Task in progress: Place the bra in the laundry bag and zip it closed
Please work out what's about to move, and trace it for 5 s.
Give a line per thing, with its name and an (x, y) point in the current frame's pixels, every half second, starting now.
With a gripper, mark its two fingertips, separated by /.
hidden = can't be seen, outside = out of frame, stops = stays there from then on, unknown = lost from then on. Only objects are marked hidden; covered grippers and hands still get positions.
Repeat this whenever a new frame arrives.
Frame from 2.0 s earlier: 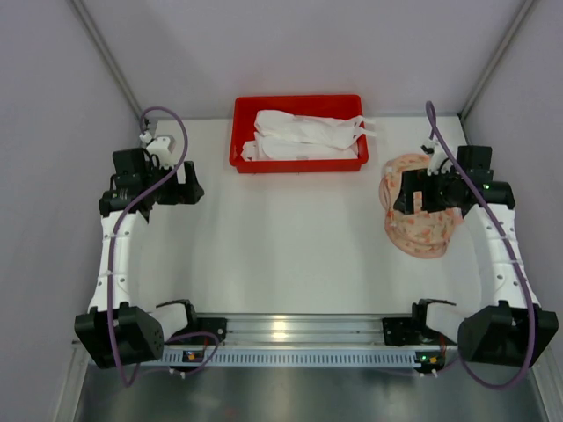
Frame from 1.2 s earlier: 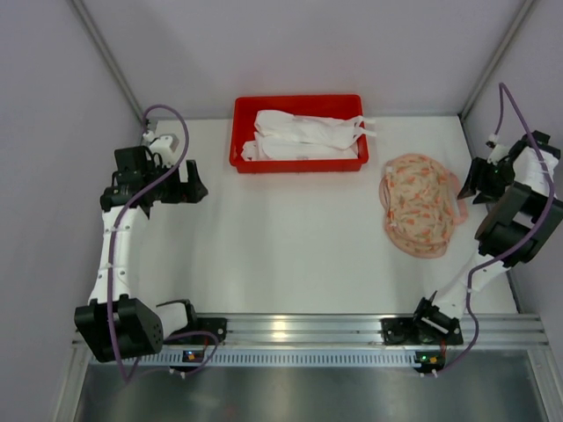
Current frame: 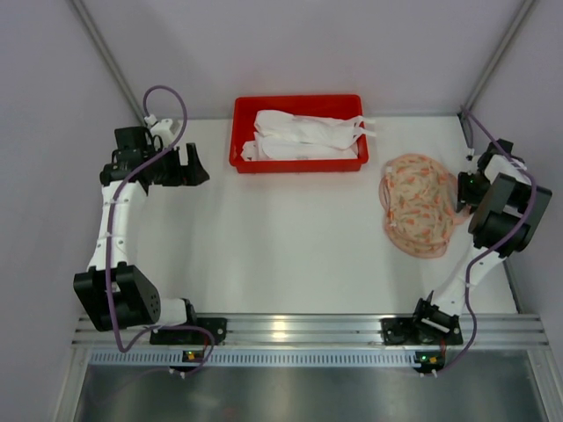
pink floral mesh laundry bag: (421, 202) (421, 202) (421, 202) (420, 198) (414, 193) (402, 199) (348, 222) (336, 222) (335, 222) (332, 224) (325, 229)
second pink floral laundry bag: (418, 211) (418, 211) (418, 211) (418, 211) (418, 211) (418, 211) (418, 211) (418, 211) (418, 211) (429, 209) (435, 209)
robot's left gripper: (183, 177)/(208, 176) (184, 177)/(209, 177) (186, 178)/(211, 177) (187, 175)/(211, 174) (184, 173)/(210, 172) (184, 175)/(209, 174) (187, 183)/(212, 180) (216, 195)/(237, 198) (271, 226)/(285, 234) (274, 230)/(287, 238) (258, 228)/(275, 239)
robot's right gripper: (459, 212)/(470, 214) (460, 213)/(477, 214) (465, 211)/(465, 211) (468, 190)/(468, 190) (428, 152)/(428, 152) (380, 138)/(380, 138) (282, 204)/(283, 204) (311, 174)/(326, 169) (407, 220)/(418, 220) (431, 230)/(442, 229) (426, 216)/(444, 212)

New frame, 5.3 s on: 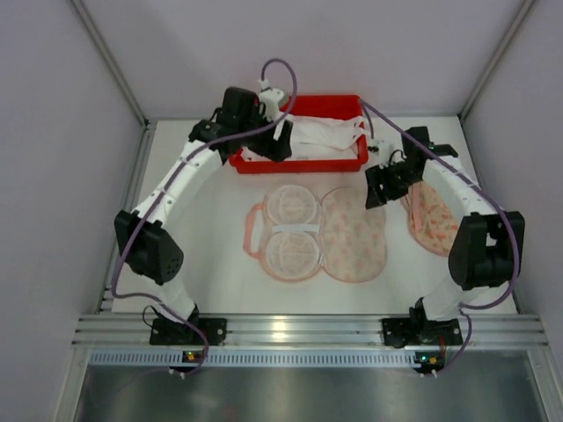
pink floral mesh laundry bag: (320, 233) (327, 230) (332, 229) stops
white bra: (310, 130) (310, 130) (310, 130) (310, 130) (310, 128) (301, 117) (302, 129) (301, 205) (307, 241) (309, 243) (315, 246)
robot's left gripper: (269, 144)/(290, 155) (256, 140)/(275, 142) (248, 115)/(269, 115) (253, 127)/(270, 125) (261, 116)/(261, 116) (268, 86)/(268, 86) (276, 78)/(276, 78) (282, 171)/(282, 171) (293, 207)/(293, 207) (287, 207)/(287, 207) (302, 209)/(302, 209)
robot's right gripper: (369, 207)/(381, 201) (370, 220)/(382, 218) (367, 207)/(387, 204) (365, 199)/(388, 195) (365, 205)/(388, 202) (371, 204)/(394, 202) (378, 203)/(402, 202) (375, 203)/(398, 201) (370, 207)/(392, 206) (370, 206)/(391, 205) (364, 205)/(385, 203)

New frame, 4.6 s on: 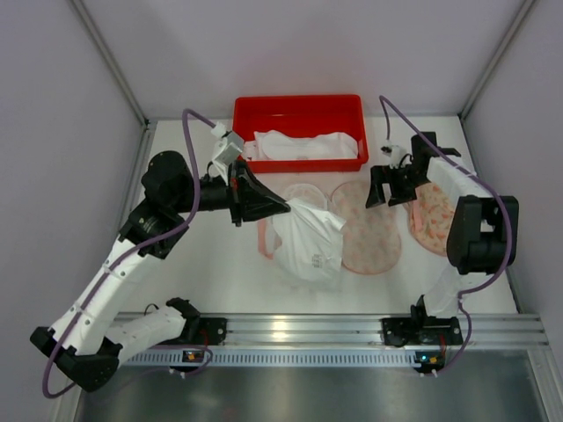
white bra: (309, 243) (318, 247) (313, 256) (311, 251) (310, 239) (307, 241) (304, 244) (298, 244) (297, 244) (298, 241) (301, 235)
robot's left gripper: (290, 206)/(290, 206) (300, 210)/(300, 210) (294, 208)/(294, 208) (304, 207)/(304, 207) (301, 189)/(301, 189) (287, 178)/(302, 195) (272, 208)/(282, 217) (282, 259)/(282, 269) (285, 298)/(279, 309) (281, 307)/(281, 307) (298, 282)/(298, 282)
robot's right gripper: (366, 207)/(388, 205) (364, 205)/(386, 203) (364, 204)/(386, 202) (358, 207)/(378, 204) (355, 218)/(373, 216) (354, 221)/(368, 219) (339, 233)/(344, 230) (331, 247)/(335, 244) (343, 234)/(349, 231) (347, 232)/(353, 229) (348, 231)/(354, 229)

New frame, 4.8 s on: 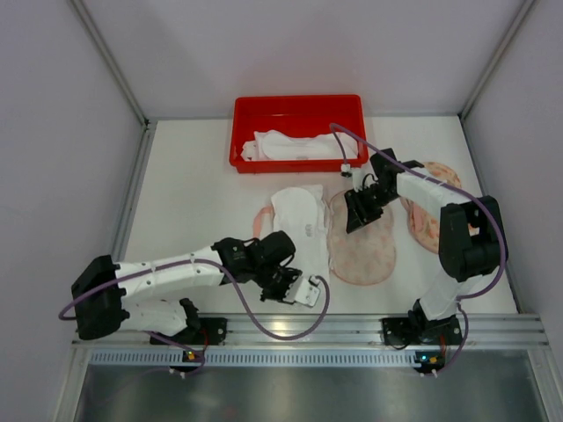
pink floral mesh laundry bag: (329, 237) (329, 237) (329, 238) (329, 238) (329, 238) (335, 249) (340, 256) stops
white bra: (300, 236) (302, 232) (301, 233) (301, 234) (301, 236) (308, 254) (313, 267) stops
robot's left gripper: (292, 303)/(292, 303) (301, 232)/(301, 232) (287, 229)/(290, 238) (265, 227)/(267, 228) (265, 245)/(266, 246) (249, 216)/(252, 216) (259, 216)/(262, 214) (275, 225)/(278, 223) (285, 226)/(285, 226) (285, 213)/(285, 213) (294, 220)/(294, 220)
robot's right gripper: (348, 231)/(354, 229) (348, 232)/(354, 229) (346, 232)/(352, 230) (327, 209)/(330, 208) (287, 215)/(290, 213) (289, 242)/(290, 241) (297, 246)/(298, 243) (306, 218)/(309, 214) (304, 215)/(313, 209) (306, 216)/(314, 210) (316, 211)/(321, 209)

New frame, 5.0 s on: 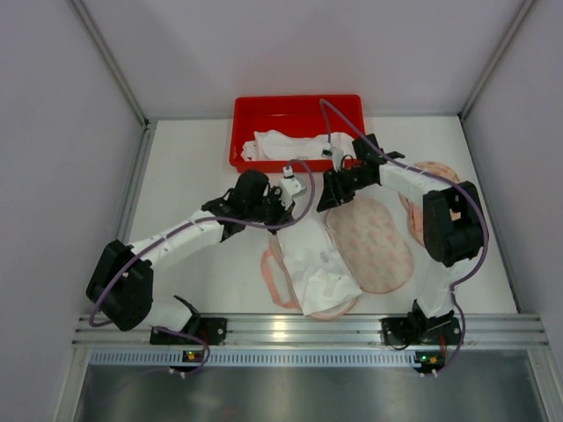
robot's left gripper: (294, 222)/(294, 222) (261, 208)/(271, 216) (259, 221)/(267, 219) (265, 212)/(268, 210) (269, 203)/(269, 203) (296, 226)/(296, 226) (291, 254)/(291, 264) (270, 216)/(277, 224) (261, 219)/(270, 222) (260, 236)/(269, 237) (258, 251)/(265, 251)
robot's right gripper: (317, 210)/(322, 208) (322, 214)/(326, 212) (318, 222)/(322, 220) (318, 233)/(319, 232) (318, 240)/(318, 239) (318, 235)/(319, 234) (336, 206)/(337, 206) (306, 213)/(309, 211) (305, 237)/(306, 236) (322, 238)/(324, 234) (375, 225)/(387, 220)

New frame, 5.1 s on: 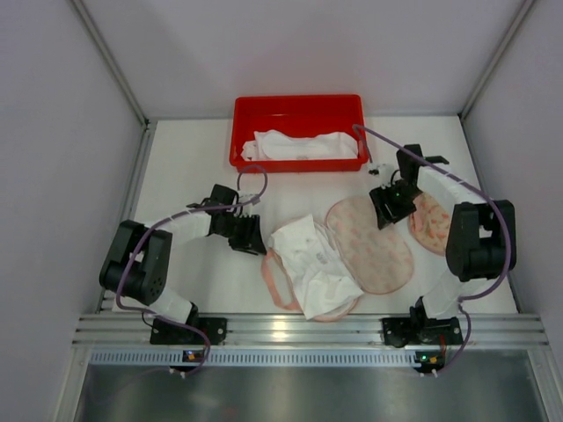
pink floral mesh laundry bag: (340, 258) (340, 258) (340, 258) (340, 258) (340, 257) (338, 247) (337, 237) (323, 241) (310, 247) stops
white bra: (315, 268) (315, 268) (315, 268) (315, 268) (315, 267) (315, 258) (316, 250) (316, 246) (308, 251) stops
robot's left gripper: (259, 253)/(266, 253) (265, 250)/(268, 250) (268, 250)/(268, 250) (266, 254)/(271, 253) (268, 256)/(268, 256) (270, 235)/(270, 235) (259, 228)/(267, 227) (246, 226)/(258, 225) (246, 235)/(255, 234) (252, 249)/(256, 248) (262, 208)/(263, 207)
robot's right gripper: (381, 228)/(393, 222) (391, 234)/(400, 230) (394, 232)/(396, 231) (392, 232)/(395, 231) (394, 232)/(396, 231) (392, 223)/(393, 223) (393, 206)/(393, 206) (331, 219)/(331, 219) (283, 254)/(287, 251) (330, 211)/(341, 209) (341, 238)/(348, 240)

